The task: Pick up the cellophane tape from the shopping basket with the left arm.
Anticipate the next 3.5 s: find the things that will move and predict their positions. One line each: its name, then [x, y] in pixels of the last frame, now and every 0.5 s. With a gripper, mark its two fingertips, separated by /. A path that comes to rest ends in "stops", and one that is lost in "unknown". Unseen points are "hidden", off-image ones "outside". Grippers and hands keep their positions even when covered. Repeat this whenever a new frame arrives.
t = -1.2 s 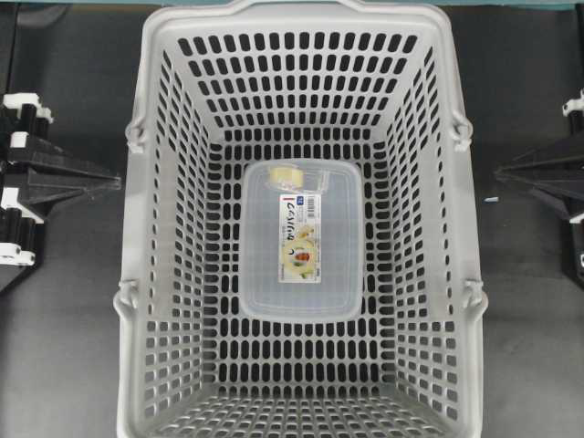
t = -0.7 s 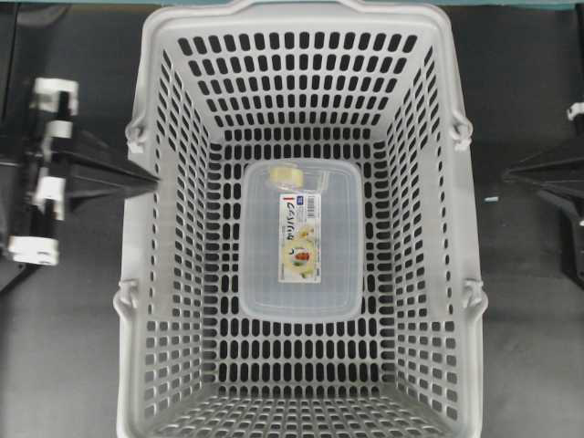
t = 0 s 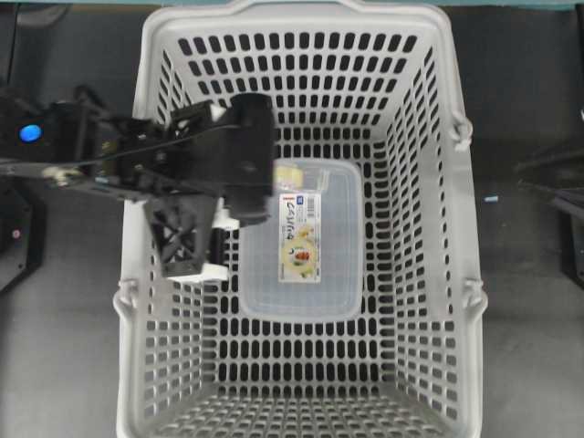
left gripper: [228, 193]/[228, 202] [249, 198]/[247, 220] [270, 203]/[266, 239] [290, 208]/[285, 257] [288, 210]/[285, 240] [286, 210]/[284, 228] [284, 206]/[282, 224] [282, 202]/[280, 220]
right gripper: [516, 166]/[518, 183] [514, 161]/[519, 189] [513, 157]/[519, 195] [511, 152]/[519, 201] [511, 152]/[520, 201] [512, 152]/[521, 201] [515, 151]/[523, 201] [517, 149]/[526, 200]

